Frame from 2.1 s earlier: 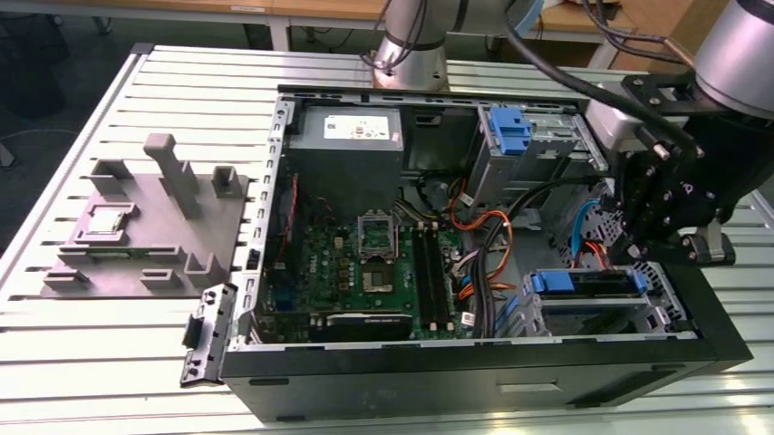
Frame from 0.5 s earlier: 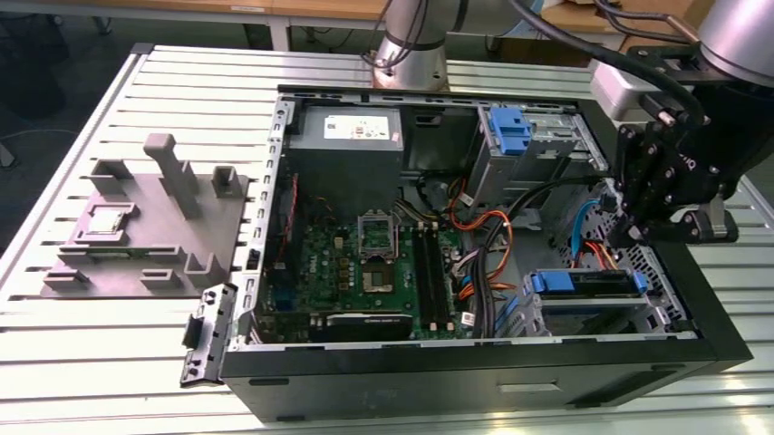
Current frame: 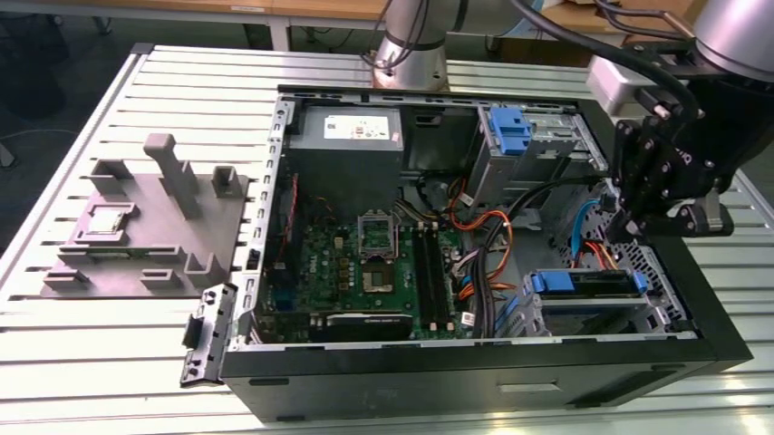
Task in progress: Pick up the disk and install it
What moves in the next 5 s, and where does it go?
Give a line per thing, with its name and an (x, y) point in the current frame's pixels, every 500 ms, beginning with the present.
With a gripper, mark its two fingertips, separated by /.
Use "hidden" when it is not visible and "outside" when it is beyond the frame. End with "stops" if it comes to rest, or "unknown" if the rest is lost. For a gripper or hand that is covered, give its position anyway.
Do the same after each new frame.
gripper: (619, 237)/(619, 237) (617, 233)/(617, 233) (616, 229)/(616, 229) (616, 226)/(616, 226) (615, 220)/(615, 220) (615, 211)/(615, 211) (613, 203)/(613, 203) (613, 197)/(613, 197) (610, 195)/(610, 195) (610, 195)/(611, 195) (608, 192)/(614, 203)

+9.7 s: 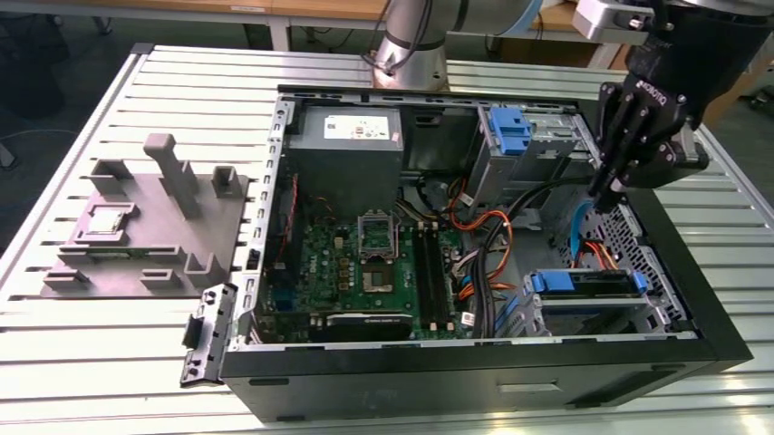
gripper: (599, 195)/(605, 204) (605, 205)/(608, 208) (610, 213)/(611, 214) (612, 219)/(613, 220) (606, 220)/(613, 229) (606, 221)/(613, 229) (608, 223)/(611, 227) (608, 227)/(611, 231) (603, 224)/(605, 228) stops

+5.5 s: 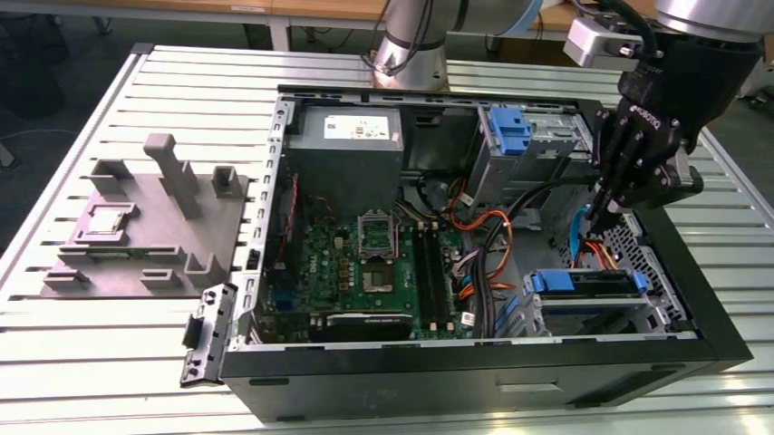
gripper: (599, 220)/(602, 224) (601, 224)/(604, 228) (603, 224)/(606, 228) (603, 224)/(606, 229) (606, 232)/(608, 236) (606, 235)/(609, 240) stops

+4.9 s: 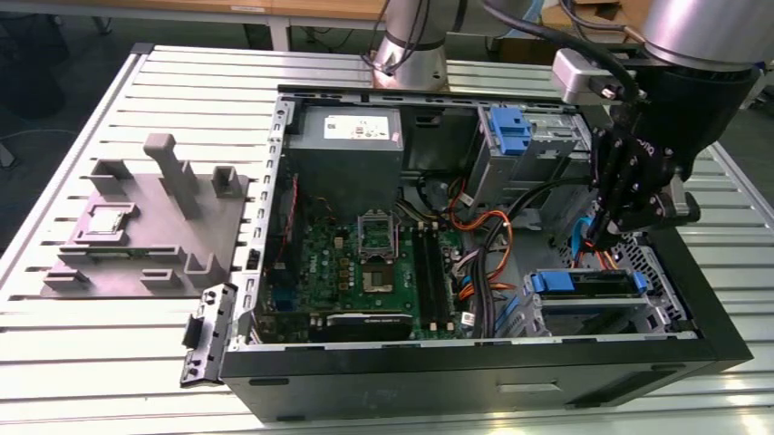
gripper: (601, 238)/(604, 242) (599, 239)/(602, 243) (598, 239)/(600, 244) (597, 244)/(599, 249) (597, 247)/(600, 252) (598, 249)/(601, 254) (597, 252)/(599, 257) (598, 257)/(601, 263) stops

